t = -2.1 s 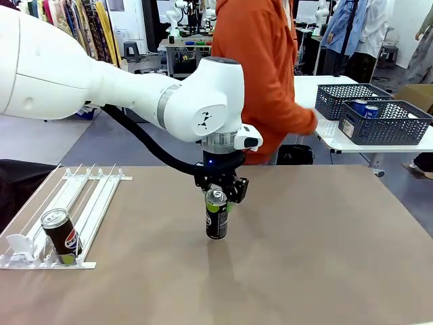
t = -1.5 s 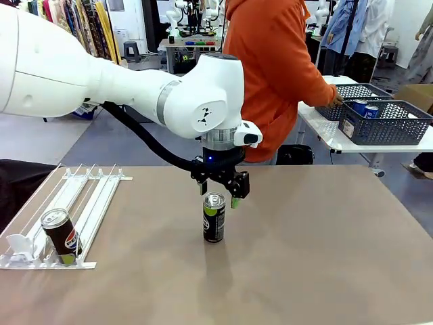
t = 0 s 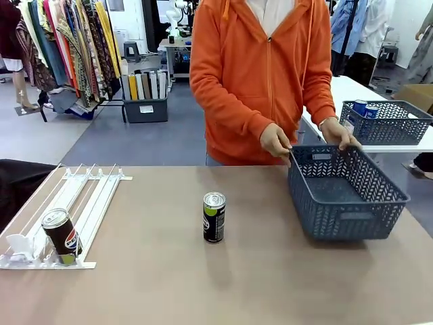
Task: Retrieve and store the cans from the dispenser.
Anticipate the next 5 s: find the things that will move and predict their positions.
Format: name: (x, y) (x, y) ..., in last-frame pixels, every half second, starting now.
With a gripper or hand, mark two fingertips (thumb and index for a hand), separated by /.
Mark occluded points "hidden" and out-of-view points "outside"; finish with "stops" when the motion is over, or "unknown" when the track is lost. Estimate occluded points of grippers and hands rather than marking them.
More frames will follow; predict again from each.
black Pepsi can: (214, 217) (214, 217) (214, 217) (214, 217) (214, 217) (214, 217) (219, 215) (261, 197) (338, 172) (342, 179) (342, 179)
dark gray plastic basket: (345, 192) (346, 197) (348, 201) stops
hand on the left: (291, 147)/(291, 161) (263, 158)/(261, 170) (235, 169)/(231, 178) (228, 173)/(223, 181) (227, 173)/(223, 182) (225, 173)/(215, 182) (229, 174)/(214, 185) (270, 176)/(264, 188) (342, 153)/(350, 158) (329, 153)/(340, 152) (227, 162)/(222, 165)
hand on the right: (342, 148)/(356, 150) (328, 153)/(338, 158) (313, 158)/(319, 165) (307, 159)/(312, 168) (308, 161)/(312, 170) (300, 163)/(305, 171) (290, 163)/(294, 171) (285, 163)/(290, 170) (286, 163)/(290, 170) outside (298, 160)/(302, 169)
robot's left gripper: outside outside outside (2, 162)/outside (54, 183)/(12, 189) (65, 185)/(23, 190) (79, 210)/(40, 213) (74, 215)/(34, 219) (79, 224)/(40, 227) (75, 225)/(47, 228) (73, 224)/(47, 226)

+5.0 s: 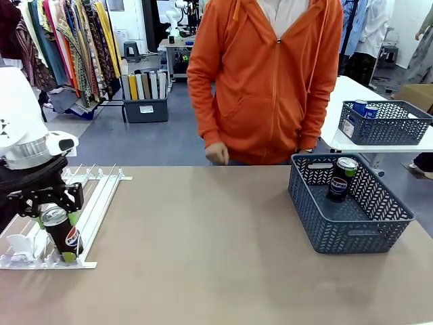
black Pepsi can: (63, 235) (54, 217) (46, 199) (62, 184) (177, 180) (206, 209) (207, 203) (206, 210) (206, 210) (206, 210) (253, 197)
hand on the left: (227, 162)/(222, 165) (228, 168)/(223, 172) (230, 173)/(225, 179) (228, 177)/(223, 185) (214, 176)/(209, 184) (200, 172)/(194, 181) (197, 169)/(191, 179) (198, 170)/(193, 179) (211, 171)/(201, 180) (218, 194)/(208, 204) (265, 183)/(257, 193)
hand on the right: (298, 160)/(302, 169) (303, 161)/(307, 169) (308, 162)/(313, 170) (310, 163)/(314, 171) (298, 165)/(302, 173) (278, 167)/(283, 175) (279, 167)/(285, 175) (281, 167)/(286, 175) (281, 166)/(286, 175) (281, 165)/(287, 174) outside
robot's left gripper: (73, 224)/(47, 226) (51, 185)/(22, 187) (38, 169)/(8, 171) (63, 169)/(35, 171) (184, 170)/(162, 167) (218, 203)/(199, 197) (219, 198)/(199, 192) (225, 195)/(195, 187) (215, 171)/(183, 168) (117, 146)/(88, 163) (12, 156)/(15, 188)

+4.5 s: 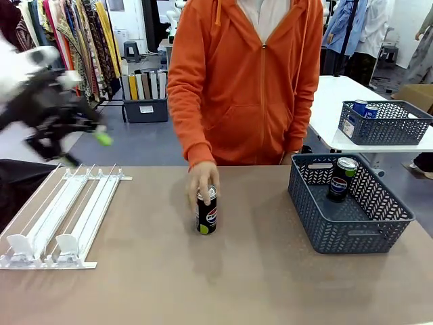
black Pepsi can: (342, 179) (342, 179) (342, 179) (342, 179) (342, 179) (342, 179) (342, 179) (341, 179) (334, 163) (329, 124) (335, 81)
black Pepsi can: (206, 210) (253, 197) (299, 185) (318, 180) (318, 180) (318, 180) (318, 180) (317, 179) (315, 165) (320, 127) (337, 84)
dark gray plastic basket: (348, 202) (348, 202) (348, 202) (348, 202) (348, 202) (348, 202) (348, 202) (348, 202) (344, 184) (344, 138) (354, 86)
hand on the left: (218, 194)/(208, 204) (265, 183)/(257, 193) (313, 172)/(306, 182) (300, 169)/(295, 179) (248, 172)/(243, 181) (229, 174)/(224, 183) (250, 167)/(246, 176) (285, 155)/(284, 171) (296, 149)/(299, 168) (310, 119)/(316, 130) (343, 81)/(349, 87)
hand on the right: (281, 165)/(287, 174) outside outside outside (309, 159)/(314, 167) (311, 157)/(315, 166) (324, 154)/(330, 160) (342, 153)/(350, 155) (334, 143)/(340, 141) (319, 109)/(324, 107) (320, 72)/(324, 70)
robot's left gripper: (117, 146)/(88, 163) (12, 156)/(15, 188) (12, 163)/(16, 194) stops

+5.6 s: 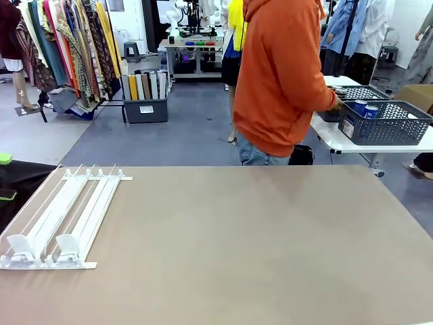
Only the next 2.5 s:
hand on the left: (340, 101)/(343, 107) (296, 133)/(293, 143) (213, 179)/(208, 187) (182, 178)/(176, 187) (188, 179)/(182, 187) (192, 179)/(187, 188)
hand on the right: outside (303, 118)/(307, 123) (280, 168)/(286, 175) (273, 170)/(279, 178) (274, 168)/(280, 176) (275, 167)/(281, 175)

